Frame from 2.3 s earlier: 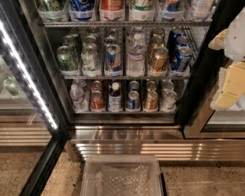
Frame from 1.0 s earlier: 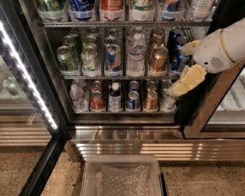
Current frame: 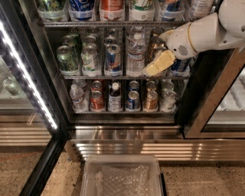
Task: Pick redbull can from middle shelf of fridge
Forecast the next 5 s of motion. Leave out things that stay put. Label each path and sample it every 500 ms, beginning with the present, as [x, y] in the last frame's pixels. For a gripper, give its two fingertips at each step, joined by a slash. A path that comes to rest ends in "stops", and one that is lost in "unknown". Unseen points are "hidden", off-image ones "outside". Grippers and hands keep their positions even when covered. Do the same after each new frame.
robot gripper with yellow fingers: [160, 36]/[144, 73] [156, 39]/[144, 70] [154, 47]/[143, 78] [151, 56]/[140, 89] [145, 63]/[136, 99] [132, 68]/[125, 101] [123, 69]/[119, 99] [118, 64]/[113, 95] [116, 60]/[111, 91] [118, 57]/[112, 88] [117, 57]/[110, 89]

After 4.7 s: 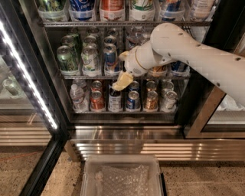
Red Bull can: [111, 59] [108, 59] [106, 61] [104, 63] [103, 66] [103, 65] [103, 63] [107, 63] [117, 62] [128, 61] [136, 62]
Red Bull can: [111, 49] [111, 49] [111, 48] [111, 48] [111, 47] [111, 48] [111, 48] [111, 50] [111, 55] [112, 59] [112, 60]
Red Bull can: [113, 40] [113, 40] [113, 40] [113, 39] [113, 39] [113, 39] [113, 40] [114, 41] [114, 45] [115, 49] [115, 50]
robot gripper with yellow fingers: [119, 57]/[113, 88] [116, 58]/[109, 89] [112, 57]/[105, 86] [107, 57]/[102, 81] [103, 56]/[100, 76] [104, 56]/[100, 74] [104, 56]/[100, 73] [107, 55]/[103, 72] [117, 54]/[112, 71] [128, 53]/[120, 70] [137, 51]/[126, 69]

